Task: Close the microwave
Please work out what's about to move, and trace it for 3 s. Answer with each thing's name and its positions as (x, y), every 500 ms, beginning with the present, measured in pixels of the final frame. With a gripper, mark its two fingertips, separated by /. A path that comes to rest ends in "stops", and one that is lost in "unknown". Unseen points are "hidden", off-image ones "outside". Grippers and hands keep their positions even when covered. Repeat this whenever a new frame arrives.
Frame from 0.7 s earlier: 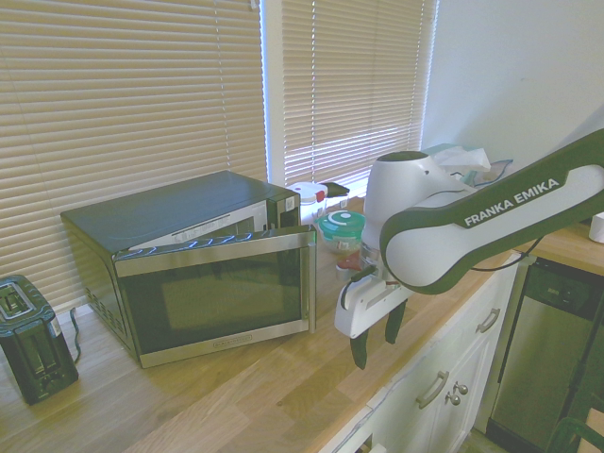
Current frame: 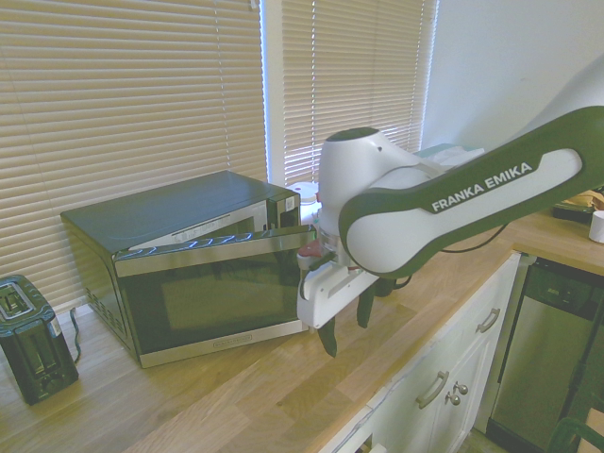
microwave door: (221, 295) (216, 291) (211, 286) (205, 281) stops
gripper: (360, 322)/(332, 347) (323, 292)/(294, 317) (295, 260)/(266, 280) (267, 242)/(240, 259) (261, 238)/(234, 255) (274, 246)/(247, 265) (307, 271)/(282, 292)

